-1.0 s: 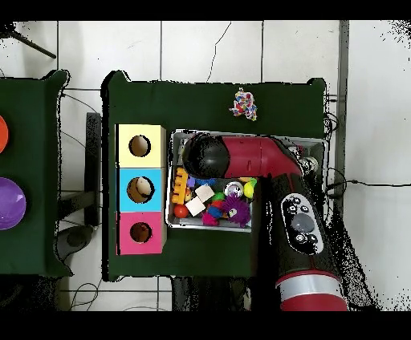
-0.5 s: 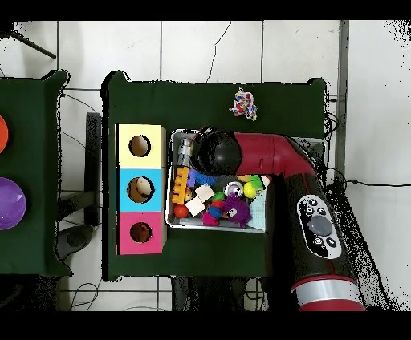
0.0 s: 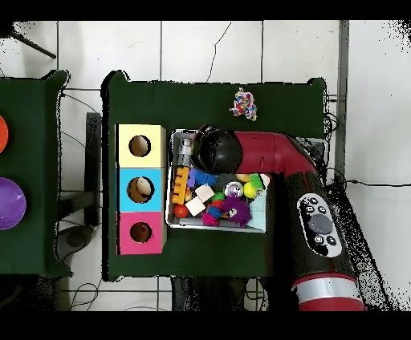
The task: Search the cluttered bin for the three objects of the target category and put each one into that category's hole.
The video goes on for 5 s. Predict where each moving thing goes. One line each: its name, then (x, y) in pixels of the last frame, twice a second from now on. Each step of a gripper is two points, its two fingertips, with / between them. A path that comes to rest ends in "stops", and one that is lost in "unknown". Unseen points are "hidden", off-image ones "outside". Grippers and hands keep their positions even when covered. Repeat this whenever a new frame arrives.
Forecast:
gripper: (213, 134)/(224, 142) (205, 124)/(216, 132) (184, 115)/(196, 122) (177, 118)/(188, 124) (175, 120)/(186, 127) (177, 119)/(189, 125) (181, 116)/(193, 123) (189, 126)/(200, 132) (195, 141)/(206, 147) (195, 149)/(205, 155) (197, 148)/(208, 154)

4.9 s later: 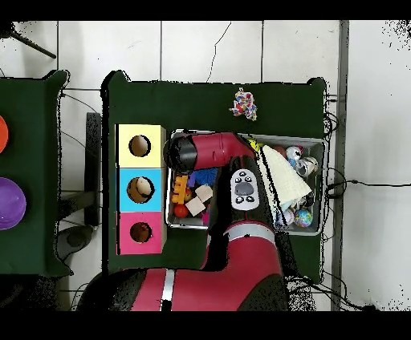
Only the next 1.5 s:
gripper: (197, 148)/(207, 154) (197, 148)/(208, 154) (199, 146)/(210, 150) (204, 142)/(215, 145)

